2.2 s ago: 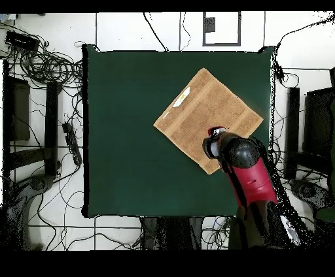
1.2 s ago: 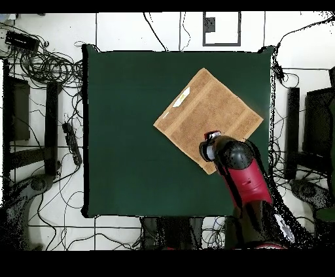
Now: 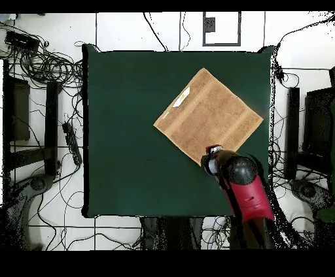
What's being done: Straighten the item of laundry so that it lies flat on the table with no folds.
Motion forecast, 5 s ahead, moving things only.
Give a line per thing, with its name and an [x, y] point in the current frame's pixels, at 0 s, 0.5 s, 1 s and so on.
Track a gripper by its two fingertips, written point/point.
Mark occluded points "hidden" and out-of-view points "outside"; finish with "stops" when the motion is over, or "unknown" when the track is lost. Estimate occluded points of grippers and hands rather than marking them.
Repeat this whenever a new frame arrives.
gripper: [215, 154]/[216, 164] [226, 157]/[227, 166] [220, 157]/[222, 166] [220, 156]/[222, 166] [220, 156]/[222, 166] [213, 154]/[215, 164] [211, 153]/[212, 162] [210, 153]/[212, 162] [208, 154]/[211, 164] [215, 155]/[219, 164] [225, 151]/[230, 159]

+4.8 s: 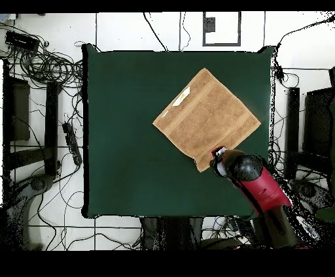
tan towel: [206, 121] [206, 121] [206, 121] [206, 121] [206, 121] [206, 121] [206, 121] [206, 121] [206, 121] [207, 122] [213, 123]
gripper: [217, 155]/[221, 163] [225, 151]/[230, 159] [226, 151]/[231, 160] [224, 148]/[225, 152] [222, 150]/[222, 150] [220, 149]/[220, 149] [215, 147]/[215, 147] [214, 147]/[214, 147] [214, 147]/[214, 147] [215, 147]/[215, 147] [228, 147]/[228, 147]

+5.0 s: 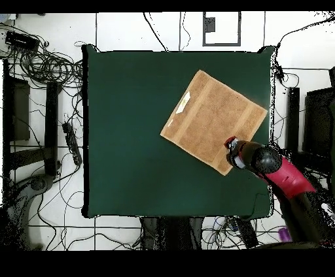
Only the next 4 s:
gripper: [231, 147]/[231, 147] [240, 146]/[240, 146] [239, 144]/[239, 144] [233, 138]/[239, 144] [233, 136]/[239, 144] [239, 134]/[246, 141] [246, 135]/[253, 143] [269, 126]/[277, 135] [301, 115]/[312, 124]

